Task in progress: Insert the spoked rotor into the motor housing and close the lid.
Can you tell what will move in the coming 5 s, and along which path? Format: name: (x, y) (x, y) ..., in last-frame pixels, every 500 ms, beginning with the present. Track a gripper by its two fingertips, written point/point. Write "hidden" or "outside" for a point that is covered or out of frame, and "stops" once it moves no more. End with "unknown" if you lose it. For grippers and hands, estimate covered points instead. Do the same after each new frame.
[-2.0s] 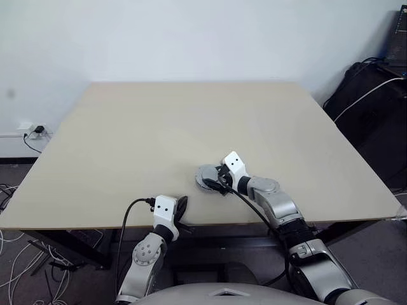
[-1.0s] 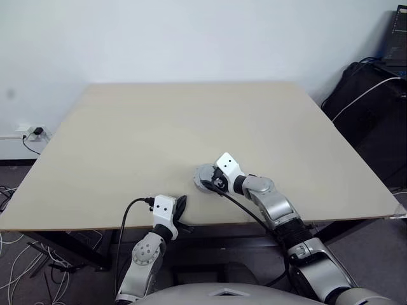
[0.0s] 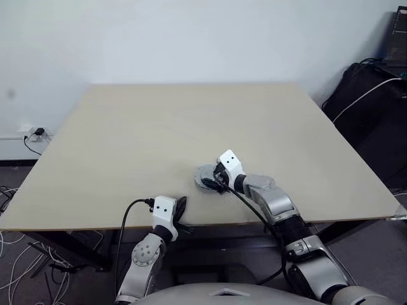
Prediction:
left gripper: (184, 196)/(186, 196) (184, 197)/(186, 197) (178, 191)/(181, 191) (164, 156)/(167, 155) (193, 157)/(195, 158) (196, 168)/(198, 170) (197, 172)/(199, 174) (199, 173)/(201, 175) stops
right gripper: (201, 179)/(216, 167) (201, 181)/(214, 168) (201, 181)/(215, 167) (201, 180)/(214, 168) (200, 180)/(213, 168) (199, 180)/(213, 168) (200, 180)/(213, 168) (201, 184)/(218, 171) (211, 186)/(230, 178) (215, 180)/(231, 180) (213, 176)/(224, 180)

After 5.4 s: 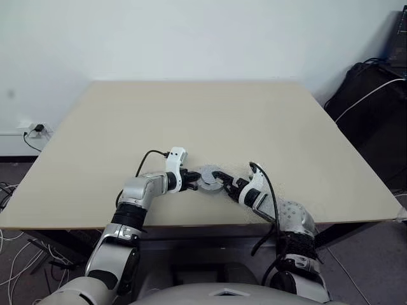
gray round motor housing: (211, 180) (208, 181) (205, 180) (205, 180) (207, 180) (209, 179) (210, 179) (207, 176) (201, 169) (195, 169) (191, 178)
gray round lid: (211, 176) (208, 177) (205, 175) (205, 177) (207, 176) (209, 175) (210, 174) (207, 172) (201, 164) (195, 164) (191, 174)
left gripper: (200, 173)/(202, 175) (196, 173)/(198, 175) (193, 173)/(195, 175) (193, 173)/(195, 175) (195, 174)/(196, 176) (195, 175)/(197, 177) (196, 177)/(198, 179) (181, 178)/(184, 178) (178, 185)/(180, 183) (183, 190)/(183, 185) (183, 189)/(183, 181)
right gripper: (212, 173)/(218, 180) (209, 173)/(214, 180) (212, 179)/(216, 186) (211, 180)/(216, 187) (202, 177)/(207, 184) (206, 177)/(210, 184) (208, 176)/(212, 183) (207, 174)/(211, 181) (203, 167)/(207, 177) (197, 167)/(202, 178) (194, 176)/(200, 187)

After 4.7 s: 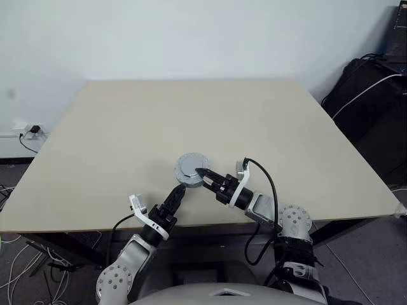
gray round motor housing: (193, 172) (190, 182) (189, 187) (190, 187) (190, 188) (181, 171) (175, 152) (176, 153) (173, 157) (170, 162) (173, 162)
gray round lid: (193, 167) (190, 178) (189, 183) (190, 183) (190, 183) (181, 167) (175, 148) (176, 149) (173, 154) (170, 158) (173, 158)
left gripper: (184, 190)/(184, 184) (182, 189)/(182, 179) (184, 191)/(185, 180) (184, 189)/(186, 179) (184, 186)/(185, 178) (177, 170)/(178, 162) (171, 150)/(172, 143) (168, 156)/(173, 149) (154, 172)/(170, 167) (139, 187)/(167, 185) (134, 186)/(163, 185)
right gripper: (195, 169)/(200, 181) (193, 180)/(200, 191) (192, 185)/(198, 196) (193, 185)/(199, 196) (196, 183)/(204, 195) (203, 184)/(214, 184) (204, 189)/(223, 177) (207, 189)/(227, 176) (208, 189)/(228, 177) (209, 189)/(230, 178) (223, 184)/(246, 179)

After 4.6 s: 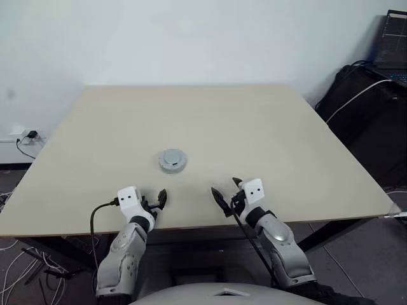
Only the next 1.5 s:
left gripper: (135, 189)/(165, 189) (134, 185)/(163, 184) (133, 181)/(160, 180) (133, 178)/(160, 177)
right gripper: (211, 187)/(232, 177) (226, 184)/(249, 179) (241, 181)/(266, 180) (244, 180)/(270, 181)

